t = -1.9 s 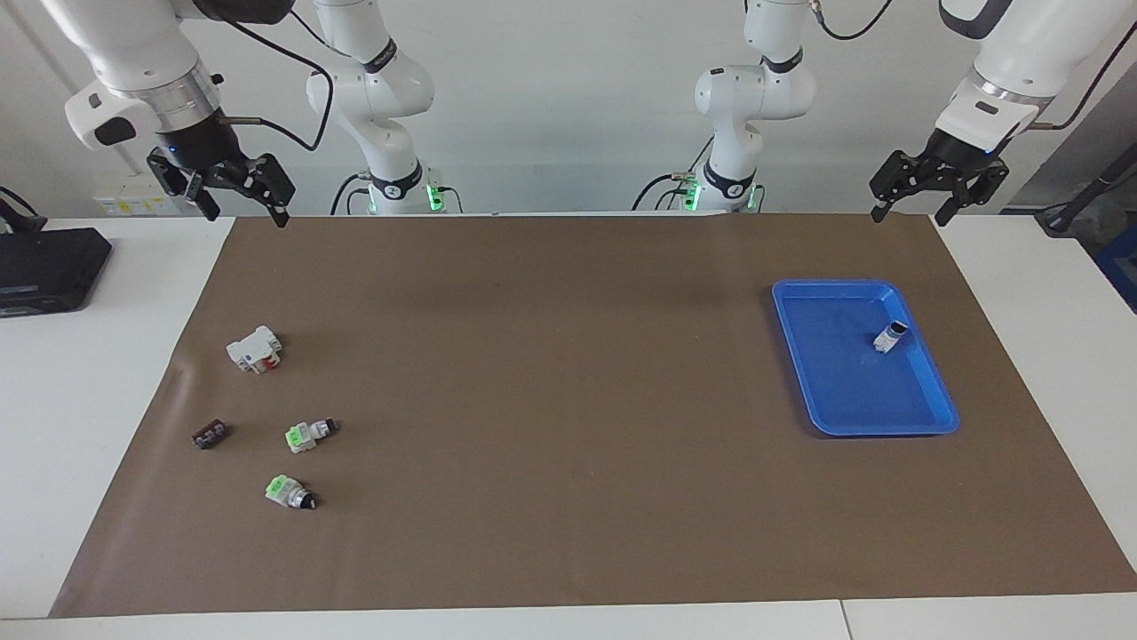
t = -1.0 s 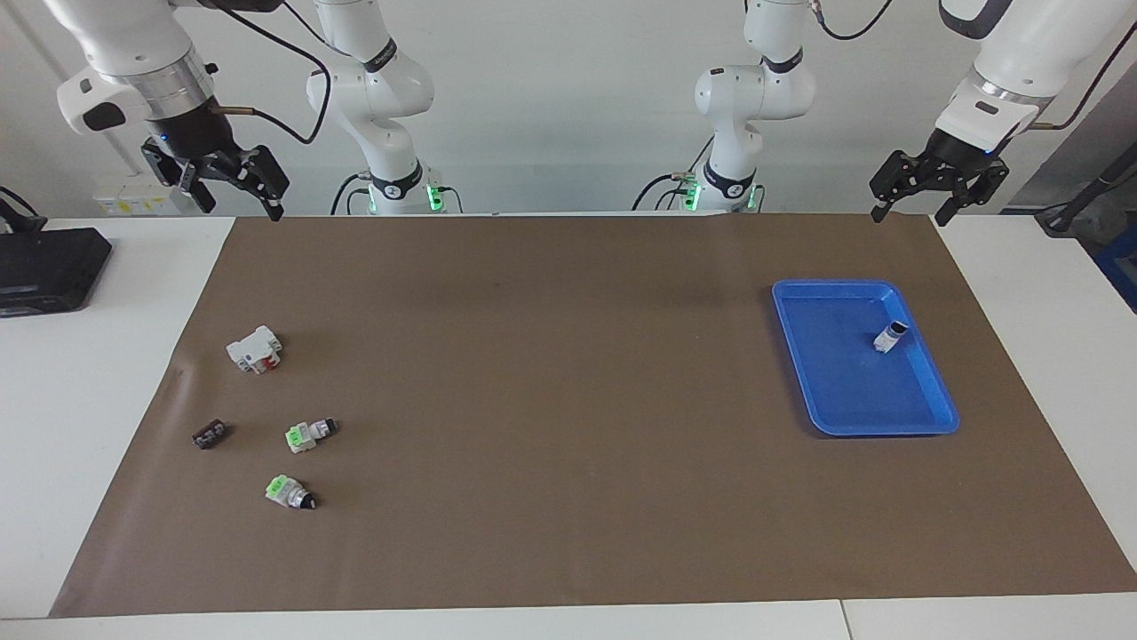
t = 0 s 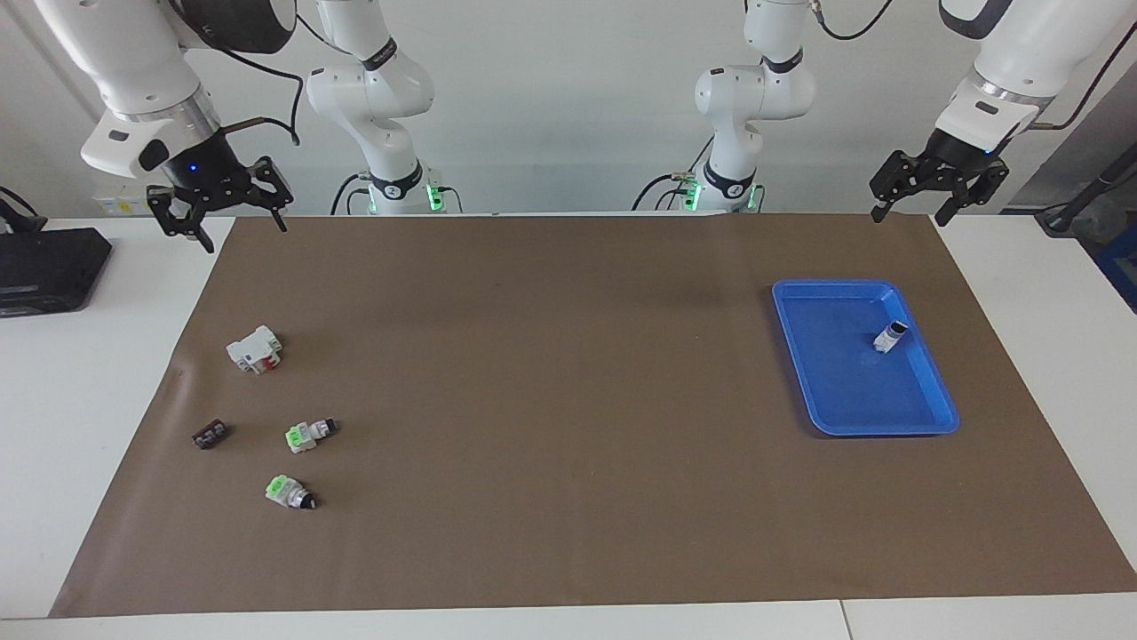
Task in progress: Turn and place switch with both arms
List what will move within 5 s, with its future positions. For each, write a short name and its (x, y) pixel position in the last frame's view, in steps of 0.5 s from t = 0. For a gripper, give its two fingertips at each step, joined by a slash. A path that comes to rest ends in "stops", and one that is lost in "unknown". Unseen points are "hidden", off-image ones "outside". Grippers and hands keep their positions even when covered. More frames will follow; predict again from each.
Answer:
green and white switch with black knob: (311, 434) (311, 434) (311, 434) (311, 434) (311, 434) (311, 434) (311, 434) (310, 434) (311, 430) (343, 398) (475, 366)
robot's right gripper: (214, 248)/(281, 229) (210, 249)/(277, 229) (222, 242)/(282, 247) (259, 268)/(292, 293) (287, 346)/(316, 376) (282, 384)/(306, 416) (282, 407)/(306, 439) (288, 418)/(311, 450) (297, 426)/(312, 445) (331, 398)/(338, 415) (482, 361)/(481, 383)

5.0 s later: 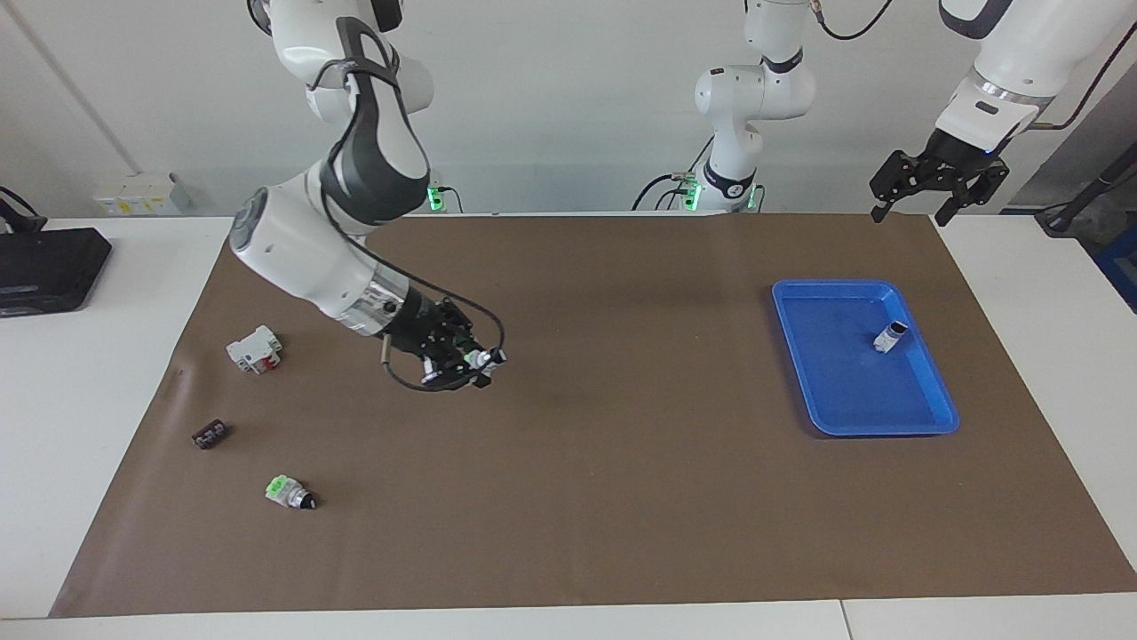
green and white switch with black knob: (480, 364) (639, 329) (685, 301) (692, 296) stops
robot's left gripper: (880, 217)/(940, 221) (877, 218)/(937, 221) (851, 214)/(905, 221) (778, 235)/(816, 244) (740, 283)/(769, 291) (741, 296)/(762, 302) (723, 290)/(739, 294) (718, 283)/(731, 286) (711, 278)/(721, 280) stops
robot's right gripper: (488, 360)/(487, 383) (644, 327)/(644, 346) (688, 302)/(689, 319) (692, 297)/(695, 314) stops

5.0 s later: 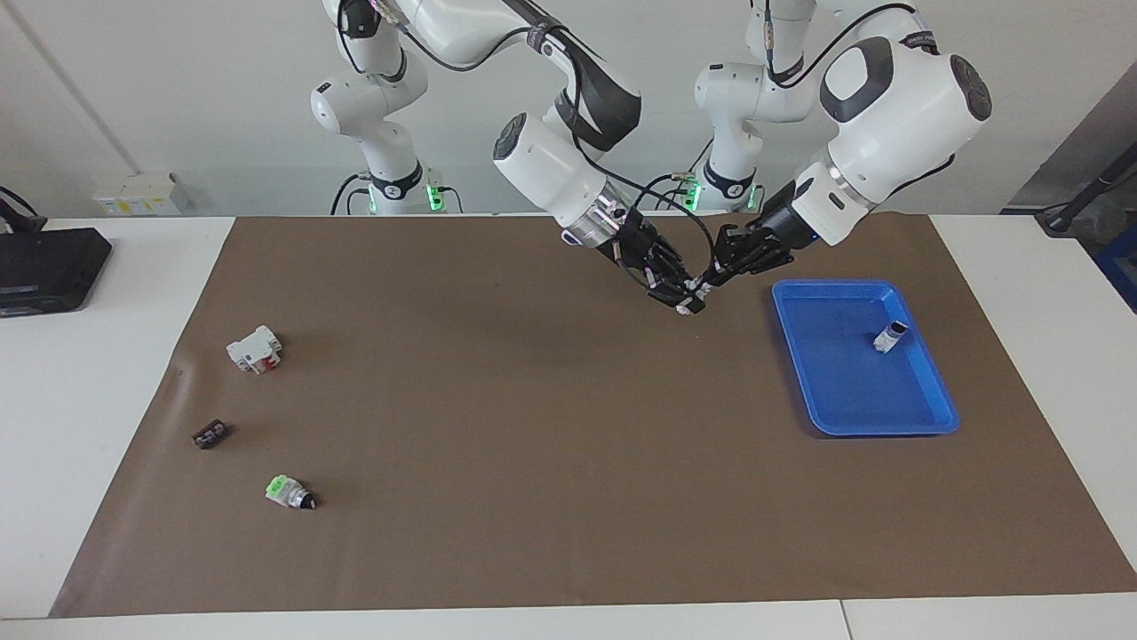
green and white switch with black knob: (696, 293) (696, 294) (696, 295) (697, 295) (698, 294) (699, 294) (702, 295) (706, 296) (736, 303) (807, 320) (857, 345)
robot's left gripper: (711, 280)/(715, 281) (711, 280)/(716, 281) (712, 281)/(715, 280) (714, 282)/(715, 279) (717, 282)/(717, 277) (724, 285)/(722, 280) (727, 287)/(725, 282) (728, 287)/(726, 282) (743, 293)/(741, 288) (817, 311)/(815, 306) (899, 338)/(899, 334)
robot's right gripper: (697, 293)/(700, 309) (697, 294)/(700, 309) (697, 294)/(700, 309) (698, 294)/(701, 309) (699, 292)/(702, 308) (700, 292)/(703, 308) (700, 292)/(703, 308) (701, 292)/(704, 307) (694, 276)/(701, 309) (645, 318)/(651, 349) (515, 360)/(547, 384)

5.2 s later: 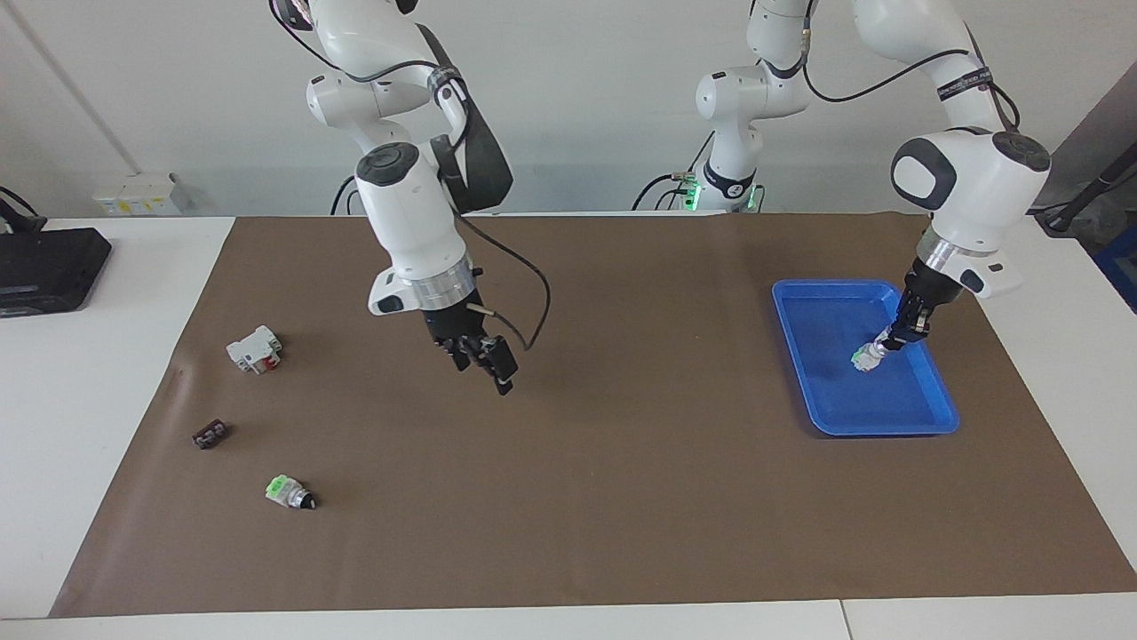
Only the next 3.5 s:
robot's left gripper: (896, 349)/(896, 345) (901, 352)/(903, 349) (886, 360)/(889, 357) (900, 361)/(920, 347) (876, 330)/(905, 317) (858, 284)/(891, 278) (868, 224)/(912, 224) (864, 218)/(926, 220)
robot's right gripper: (459, 370)/(499, 391) (297, 331)/(353, 342) (221, 245)/(278, 258) (202, 224)/(262, 233) (205, 225)/(265, 234) (209, 225)/(270, 234) (217, 224)/(280, 232) (217, 224)/(279, 232)

